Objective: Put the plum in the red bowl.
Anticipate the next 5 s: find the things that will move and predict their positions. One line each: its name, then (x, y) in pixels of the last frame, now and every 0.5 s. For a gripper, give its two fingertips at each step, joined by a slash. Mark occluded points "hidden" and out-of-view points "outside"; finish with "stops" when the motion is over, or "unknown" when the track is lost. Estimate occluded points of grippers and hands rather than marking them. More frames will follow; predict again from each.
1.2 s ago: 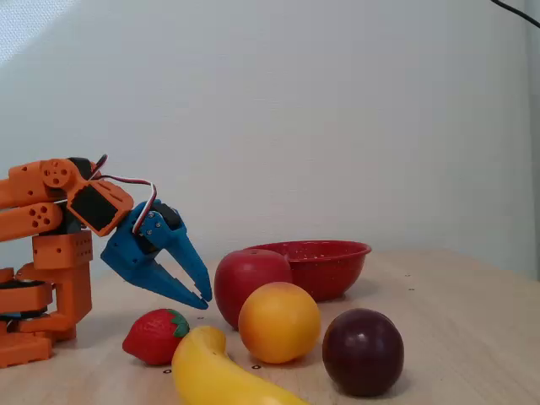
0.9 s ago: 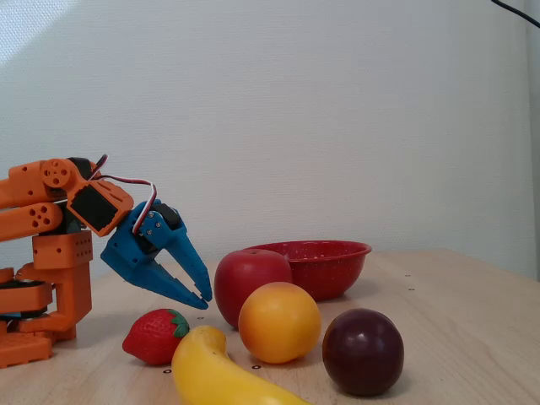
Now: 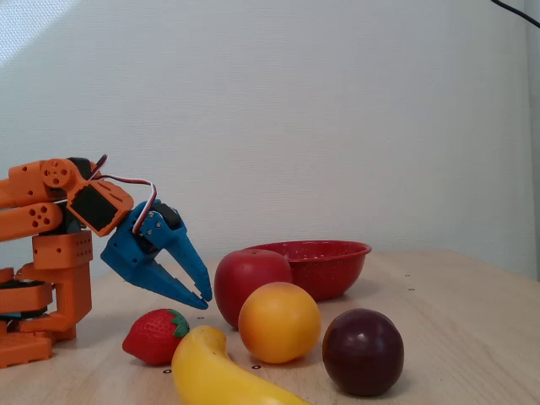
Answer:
blue robot gripper: (207, 307)/(210, 300) (207, 307)/(211, 300) (204, 282)/(210, 276) (220, 258)/(228, 253) (253, 253)/(263, 248) (271, 298)/(354, 289) (287, 336)/(399, 311) (296, 358)/(420, 325) (301, 368)/(423, 334) (315, 379)/(434, 342) (324, 381)/(430, 348)

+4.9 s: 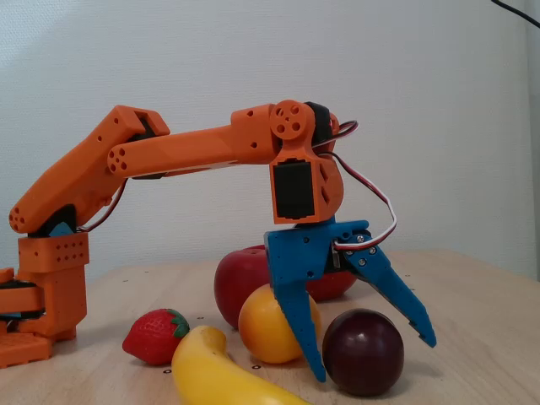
dark purple plum: (363, 352) (362, 350) (363, 290) (355, 196) (305, 121) (267, 172) (278, 232) (315, 270) (318, 271) (322, 272) (323, 273)
blue robot gripper: (323, 381)/(433, 346) (325, 380)/(418, 355) (330, 321)/(414, 293) (328, 227)/(401, 192) (294, 147)/(335, 111) (253, 191)/(293, 170) (261, 249)/(303, 237) (267, 247)/(317, 220) (255, 208)/(281, 193) (237, 189)/(243, 182) (210, 253)/(214, 244)

